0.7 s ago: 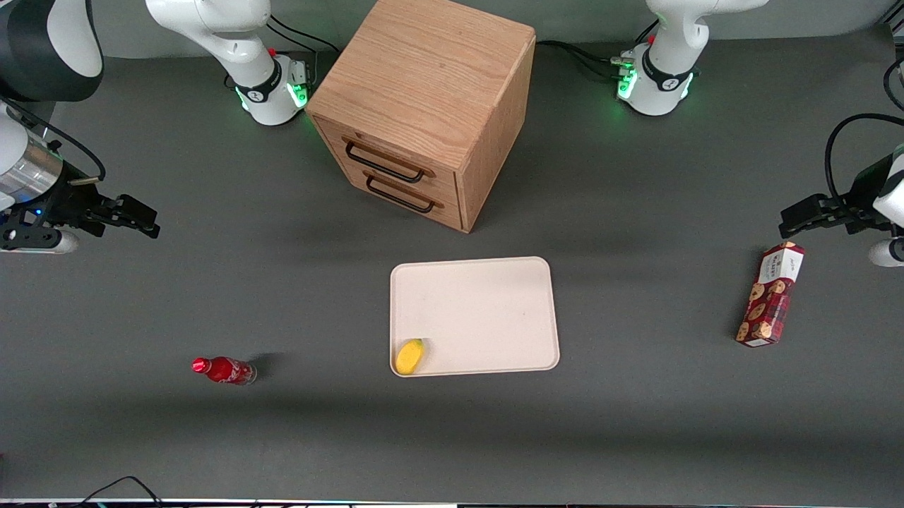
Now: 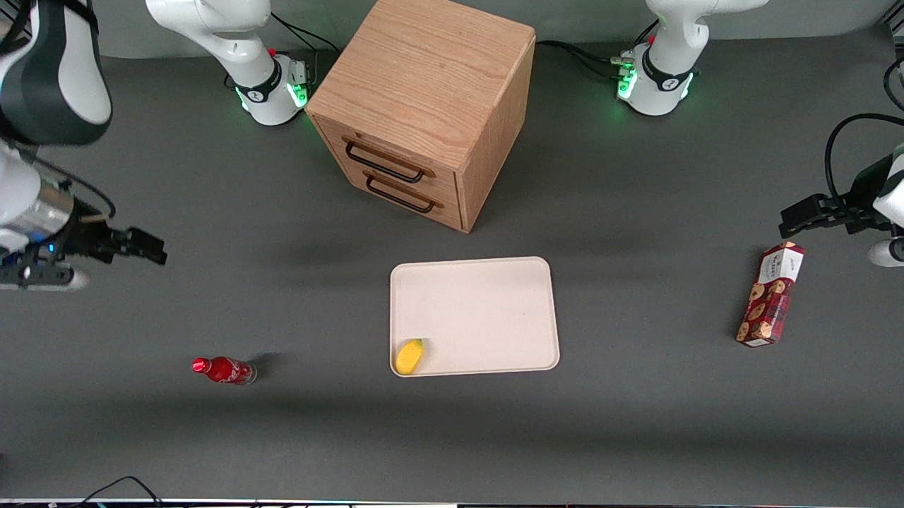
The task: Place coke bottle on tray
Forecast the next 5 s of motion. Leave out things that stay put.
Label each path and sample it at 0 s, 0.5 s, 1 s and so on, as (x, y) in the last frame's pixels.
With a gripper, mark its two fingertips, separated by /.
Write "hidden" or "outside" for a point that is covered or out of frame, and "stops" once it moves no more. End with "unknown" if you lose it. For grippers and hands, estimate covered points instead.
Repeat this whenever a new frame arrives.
red coke bottle: (226, 370) (226, 370) (226, 370) (226, 370) (226, 370) (224, 365) (187, 311) (251, 264) (351, 261) (402, 286) (405, 298)
gripper: (115, 263)/(164, 265) (152, 364)/(197, 366) (183, 379)/(226, 380) (188, 373)/(227, 373) (199, 373)/(216, 373) (200, 368)/(216, 368) (158, 315)/(177, 315) (216, 252)/(236, 255) (333, 243)/(351, 246) (381, 278)/(397, 281) (385, 285)/(400, 289)

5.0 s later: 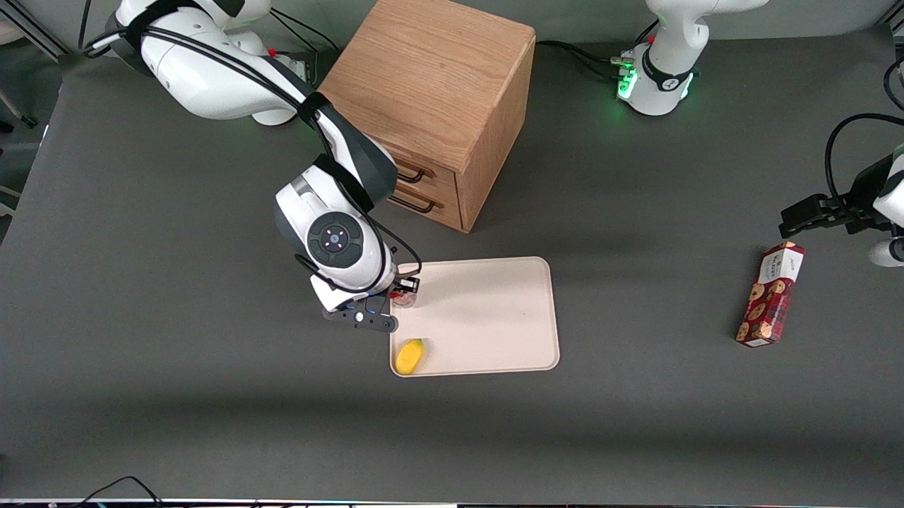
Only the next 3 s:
gripper: (385, 285)/(400, 289) (391, 293)/(406, 296) (369, 295)/(411, 303) (245, 275)/(296, 278) (122, 271)/(172, 273) (116, 274)/(165, 275) (107, 263)/(157, 264)

